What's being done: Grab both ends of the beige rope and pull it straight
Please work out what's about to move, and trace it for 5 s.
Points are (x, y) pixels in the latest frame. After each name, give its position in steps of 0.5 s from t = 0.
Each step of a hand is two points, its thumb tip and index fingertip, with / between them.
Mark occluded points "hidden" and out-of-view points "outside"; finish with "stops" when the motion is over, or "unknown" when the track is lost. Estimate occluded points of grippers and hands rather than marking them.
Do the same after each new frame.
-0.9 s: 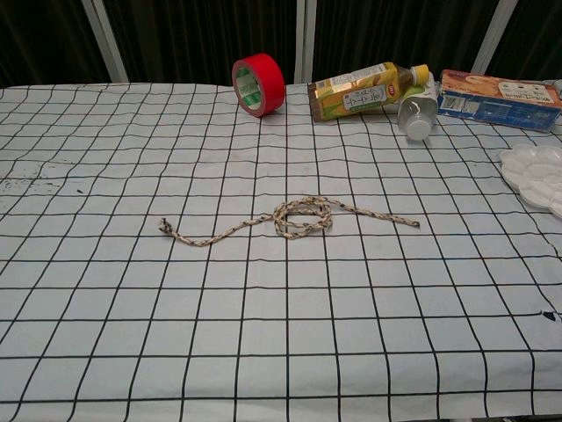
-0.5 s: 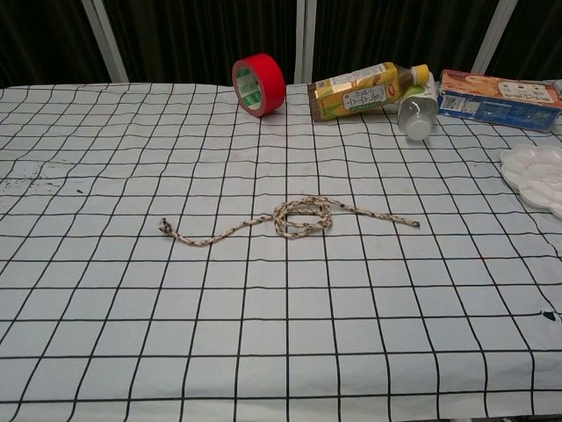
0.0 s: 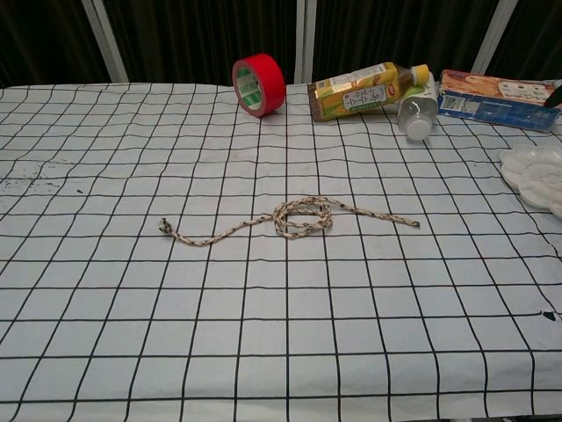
left robot hand: outside outside outside outside outside outside (75, 194)/(101, 156) (157, 235)/(176, 205) (184, 243)/(196, 224) (194, 248)/(199, 238) (198, 249)/(199, 242)
right robot hand: (560, 136)/(545, 105) (418, 201)/(407, 176) (389, 221)/(380, 205) (388, 223)/(381, 213) (386, 218)/(383, 211) (386, 201)/(382, 197) (384, 179)/(380, 174) (386, 180)/(382, 176) (386, 184)/(383, 179) (388, 186)/(384, 182) (388, 188)/(385, 184)

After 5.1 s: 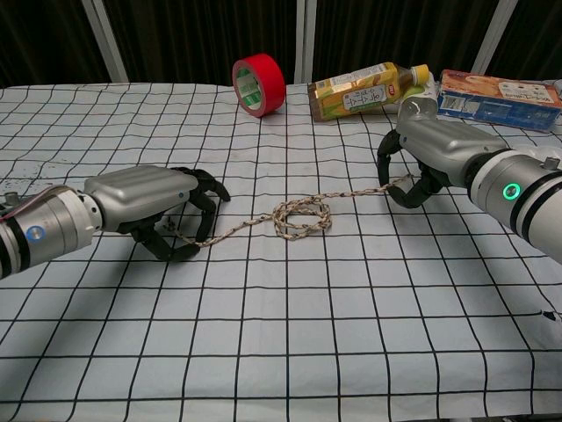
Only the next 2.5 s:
beige rope: (288, 215) (287, 210) (287, 202) (283, 195) (283, 188) (284, 204)
left robot hand: (198, 249)/(199, 242) (179, 232)/(180, 226) (115, 211)/(117, 205) (57, 202)/(58, 196) (37, 200)/(37, 194) (36, 204)/(37, 198)
right robot hand: (388, 188)/(385, 185) (403, 181)/(399, 177) (459, 171)/(454, 167) (516, 173)/(511, 169) (548, 174)/(543, 170) (544, 183)/(538, 179)

